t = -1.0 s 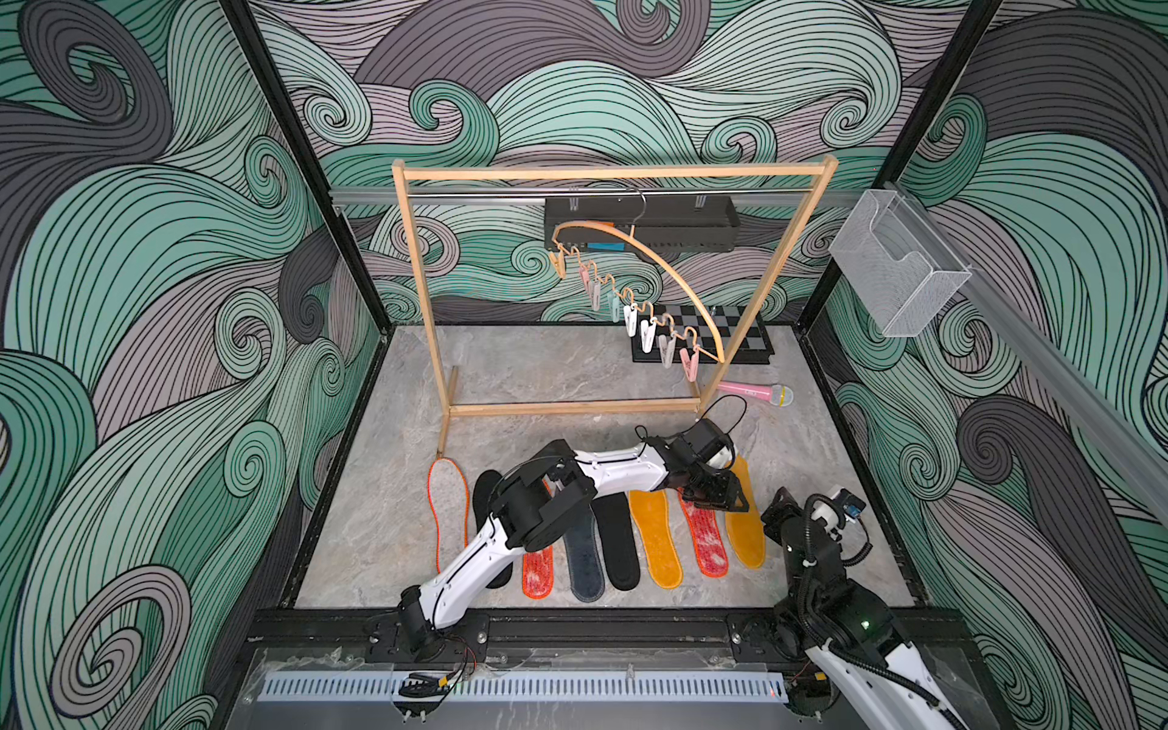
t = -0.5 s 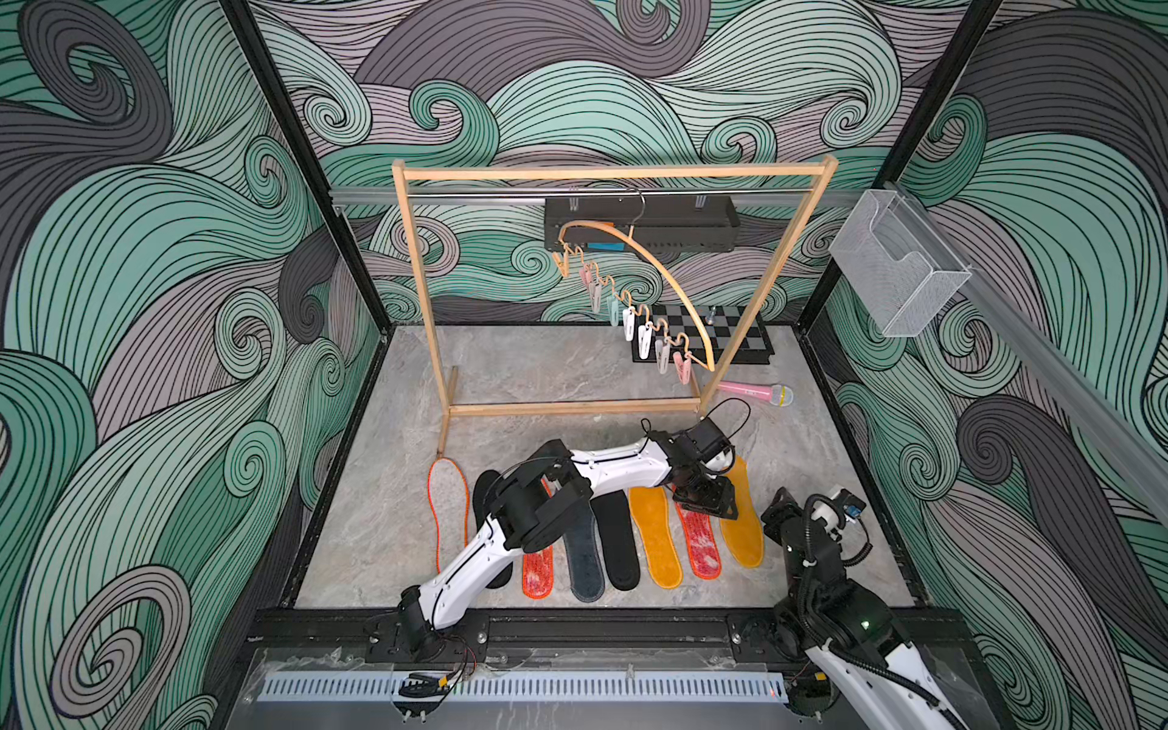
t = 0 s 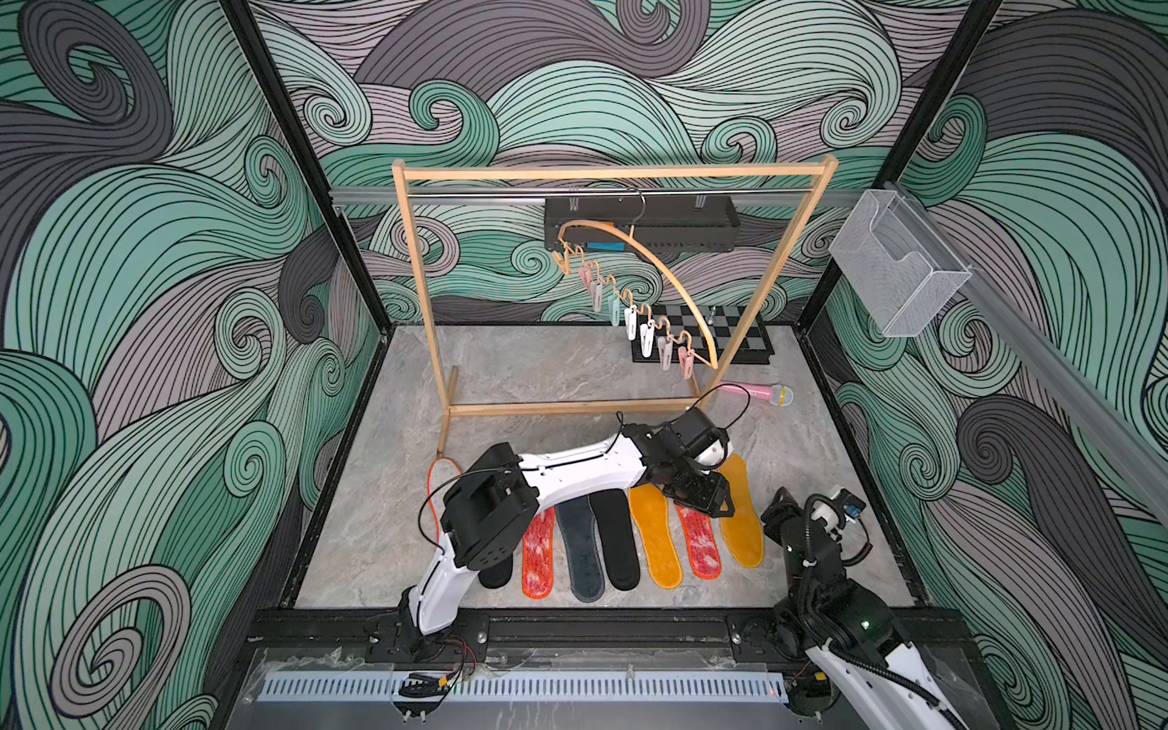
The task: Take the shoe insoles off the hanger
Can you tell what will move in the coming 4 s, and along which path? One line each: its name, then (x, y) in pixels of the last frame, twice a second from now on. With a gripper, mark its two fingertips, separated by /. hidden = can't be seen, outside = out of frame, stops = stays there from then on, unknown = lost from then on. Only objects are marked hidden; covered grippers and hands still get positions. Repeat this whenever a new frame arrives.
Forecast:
robot's left gripper: (712, 508)/(732, 515) (617, 510)/(635, 520) (435, 471)/(485, 467) (395, 470)/(447, 453) (404, 456)/(451, 444) (421, 435)/(462, 427) (428, 419)/(470, 414) stops
robot's right gripper: (781, 489)/(809, 510) (767, 485)/(799, 502) (722, 465)/(767, 472) (748, 429)/(795, 445) (736, 434)/(782, 444) (726, 428)/(770, 431) (717, 410)/(761, 409) stops

